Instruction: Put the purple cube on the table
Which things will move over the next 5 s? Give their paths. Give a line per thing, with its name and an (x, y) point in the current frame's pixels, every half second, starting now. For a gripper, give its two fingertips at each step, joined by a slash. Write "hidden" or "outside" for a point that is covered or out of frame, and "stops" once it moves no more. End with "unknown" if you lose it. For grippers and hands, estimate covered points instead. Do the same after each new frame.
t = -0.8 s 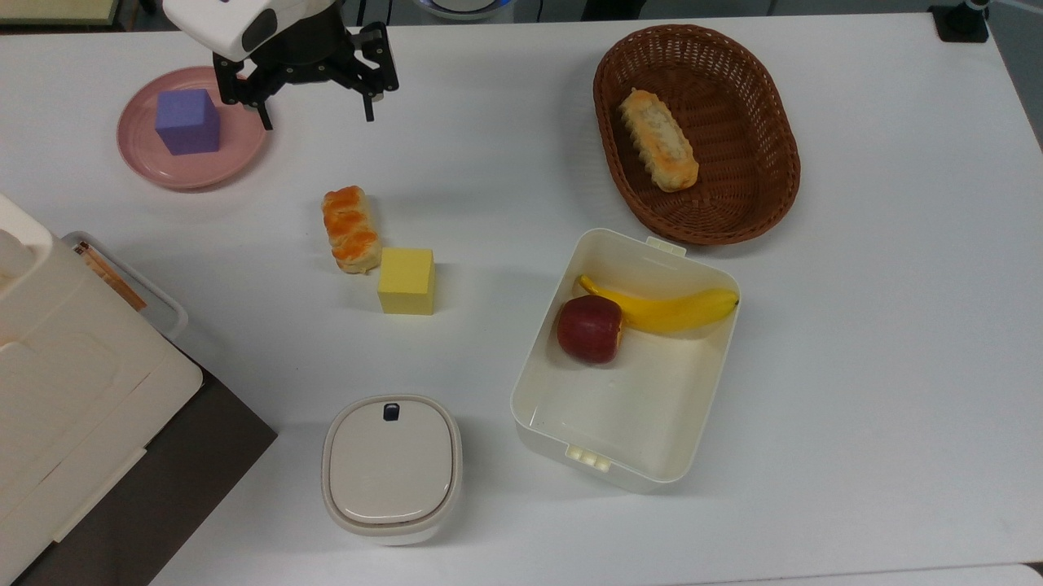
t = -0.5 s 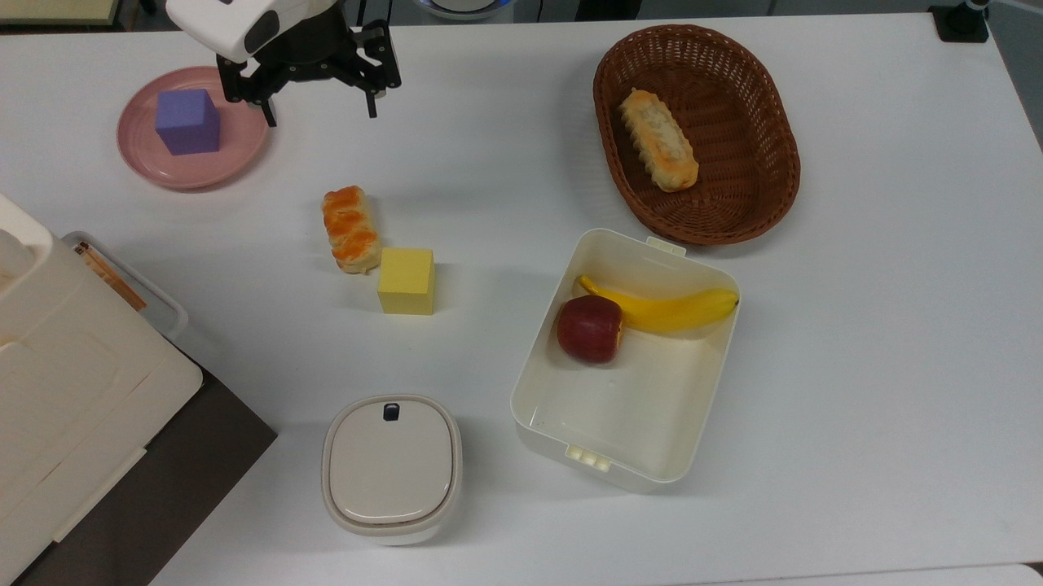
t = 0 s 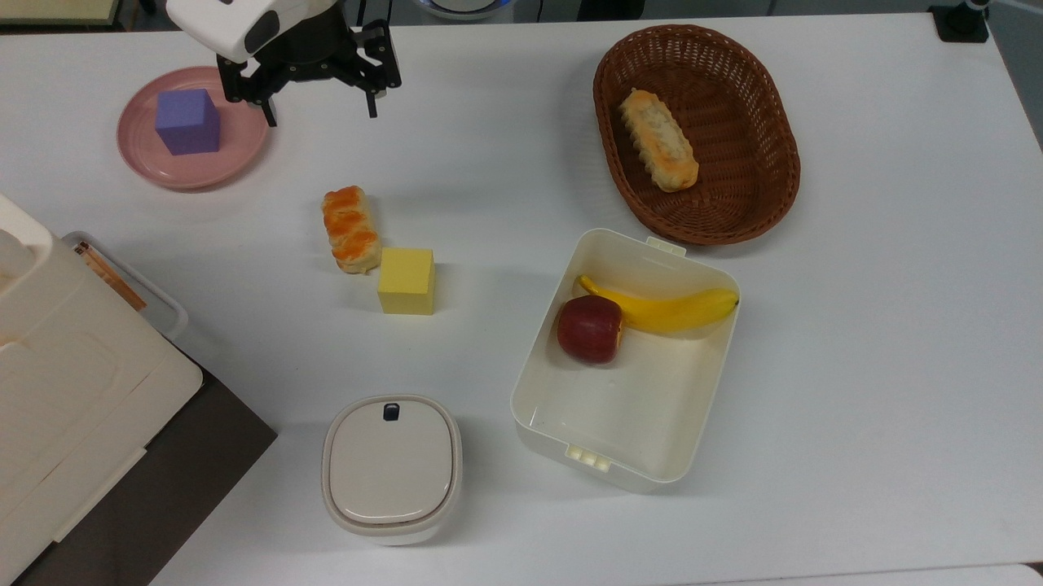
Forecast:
purple cube: (187, 122) (187, 122) (187, 122) (187, 122) (187, 122) (187, 122) (188, 124) (215, 122) (312, 139) (399, 195) (419, 226)
gripper: (277, 117)/(367, 109) (274, 115)/(364, 107) (229, 45)/(324, 40) (187, 70)/(269, 59) (134, 84)/(205, 73) (142, 100)/(208, 88) (162, 117)/(217, 111) (163, 108)/(206, 102) (291, 135)/(335, 121) (357, 153)/(421, 128) (330, 140)/(411, 121)

